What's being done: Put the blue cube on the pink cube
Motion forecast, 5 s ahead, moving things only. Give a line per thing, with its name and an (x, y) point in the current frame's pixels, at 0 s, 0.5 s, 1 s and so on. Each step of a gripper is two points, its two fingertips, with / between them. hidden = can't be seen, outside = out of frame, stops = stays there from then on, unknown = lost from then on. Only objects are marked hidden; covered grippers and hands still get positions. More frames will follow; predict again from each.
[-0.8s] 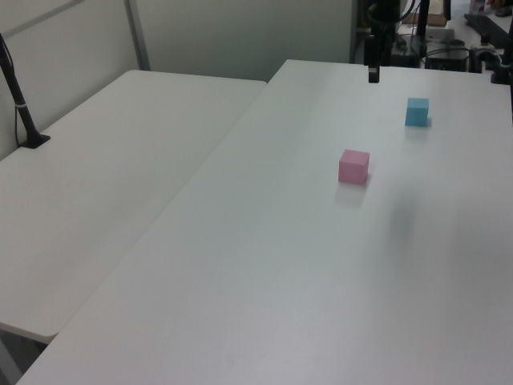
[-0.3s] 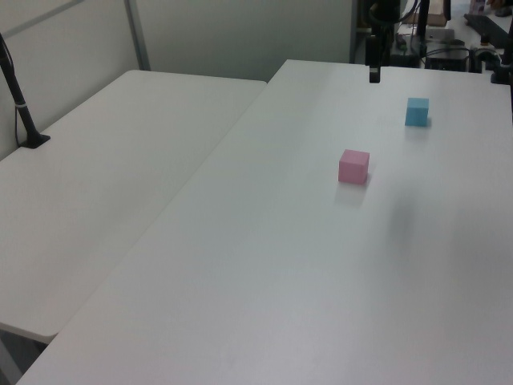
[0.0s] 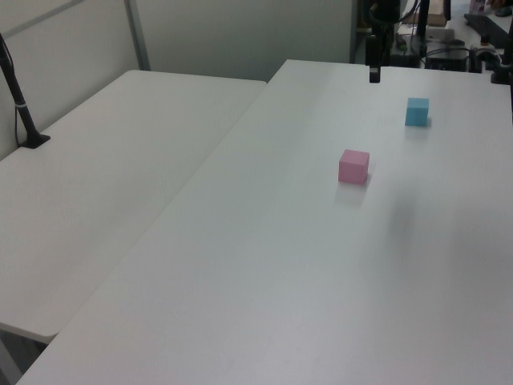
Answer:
blue cube: (417, 112) (417, 112) (417, 112) (417, 112) (417, 112) (415, 110) (392, 108) (369, 128) (356, 141) (357, 146) (357, 148)
gripper: (385, 67)/(375, 82) (394, 56)/(388, 70) (411, 72)/(407, 88) (415, 87)/(415, 104) (420, 93)/(420, 110) (418, 103)/(418, 116) (398, 103)/(397, 115) (367, 122)/(363, 135) (359, 135)/(355, 148) (364, 132)/(358, 152) (369, 109)/(363, 128)

